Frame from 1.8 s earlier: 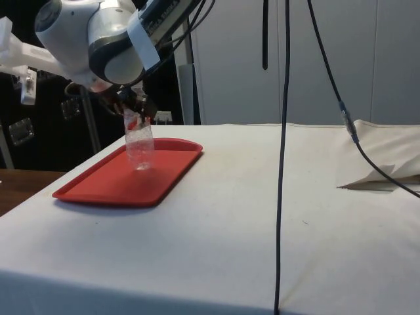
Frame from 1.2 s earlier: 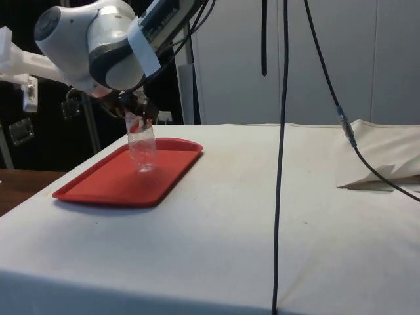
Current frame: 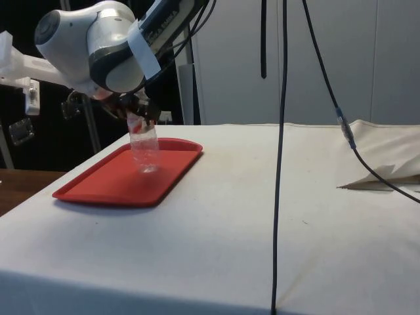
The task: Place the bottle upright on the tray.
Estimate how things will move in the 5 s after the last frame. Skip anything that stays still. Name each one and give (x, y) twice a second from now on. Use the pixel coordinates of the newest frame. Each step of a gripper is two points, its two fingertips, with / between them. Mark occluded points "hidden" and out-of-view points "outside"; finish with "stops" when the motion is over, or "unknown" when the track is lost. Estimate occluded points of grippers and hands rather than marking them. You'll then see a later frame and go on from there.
black two-finger gripper: (131, 125)/(154, 123) (130, 126)/(160, 122) (128, 126)/(160, 122) (126, 125)/(158, 123) (123, 124)/(155, 123) (121, 123)/(152, 123) (119, 121)/(150, 121) (122, 109)/(152, 108) (124, 105)/(155, 103) (126, 98)/(158, 95) (128, 89)/(162, 87)

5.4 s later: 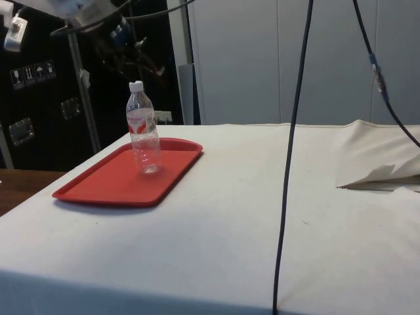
black two-finger gripper: (130, 81)/(165, 80) (132, 75)/(168, 72) (131, 70)/(167, 64) (131, 68)/(167, 60) (132, 66)/(170, 59) (135, 66)/(174, 58) (140, 66)/(179, 57) (149, 66)/(188, 54) (157, 63)/(196, 51) (164, 61)/(204, 48) (172, 59)/(211, 46)

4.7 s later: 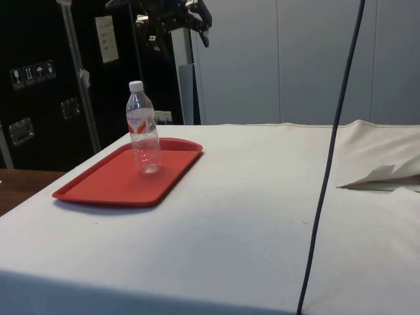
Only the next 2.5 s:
black two-finger gripper: (167, 60)/(207, 47) (175, 59)/(214, 46) (181, 60)/(221, 47) (187, 62)/(227, 48) (192, 63)/(232, 49) (195, 64)/(236, 50)

